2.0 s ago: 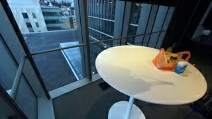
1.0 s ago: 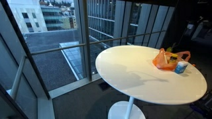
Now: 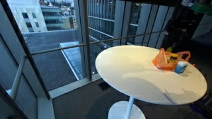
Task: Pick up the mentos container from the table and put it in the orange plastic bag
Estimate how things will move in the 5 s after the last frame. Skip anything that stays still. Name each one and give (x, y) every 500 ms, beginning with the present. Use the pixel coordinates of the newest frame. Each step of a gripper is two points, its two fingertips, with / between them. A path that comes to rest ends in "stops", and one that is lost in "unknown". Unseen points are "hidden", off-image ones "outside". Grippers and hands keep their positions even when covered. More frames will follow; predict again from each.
black two-finger gripper: (165, 36)/(177, 39) (165, 37)/(177, 40) (167, 41)/(180, 44) (172, 46)/(184, 50) (174, 51)/(187, 54) (175, 53)/(187, 55) (175, 55)/(187, 58) (175, 57)/(188, 60) (175, 60)/(187, 63) (175, 62)/(186, 64) (174, 60)/(185, 62)

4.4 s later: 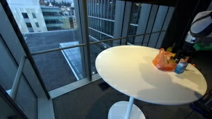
blue and white mentos container: (181, 67) (180, 65) (178, 62) (174, 56) (170, 53) (169, 54) (169, 56) (169, 58) (169, 59) (168, 59) (165, 59)
black two-finger gripper: (175, 62)/(186, 65) (175, 60)/(185, 63) (174, 58)/(183, 60) (170, 53)/(180, 55) (166, 50)/(176, 52) (165, 51)/(174, 53) (165, 53)/(174, 55) (165, 56)/(174, 57) (164, 58)/(175, 59) (163, 57)/(176, 59) (164, 55)/(176, 58)

